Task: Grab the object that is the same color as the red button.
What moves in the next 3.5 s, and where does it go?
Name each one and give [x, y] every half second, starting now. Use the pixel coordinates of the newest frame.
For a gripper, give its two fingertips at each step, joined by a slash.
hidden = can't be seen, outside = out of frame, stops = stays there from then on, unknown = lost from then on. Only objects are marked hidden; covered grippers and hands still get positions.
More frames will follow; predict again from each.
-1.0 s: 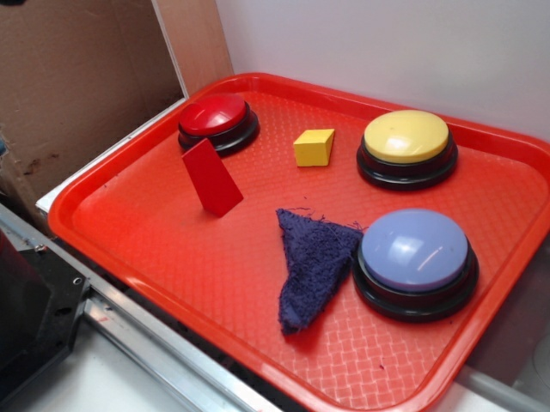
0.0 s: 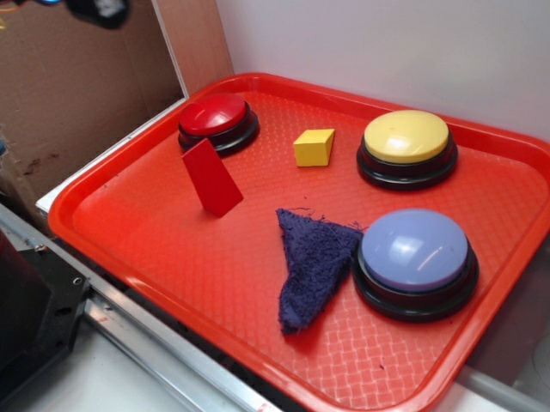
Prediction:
red wedge block: [212, 179] [212, 179] [212, 179] [212, 179] [203, 172] [167, 110] [132, 49] [103, 0]
robot's right gripper: [60, 4]/[111, 20] [160, 76]/[204, 104] [170, 114]/[210, 144] [168, 139]/[209, 168] [170, 153]/[199, 171] [166, 152]/[183, 162] [134, 80]/[149, 85] outside

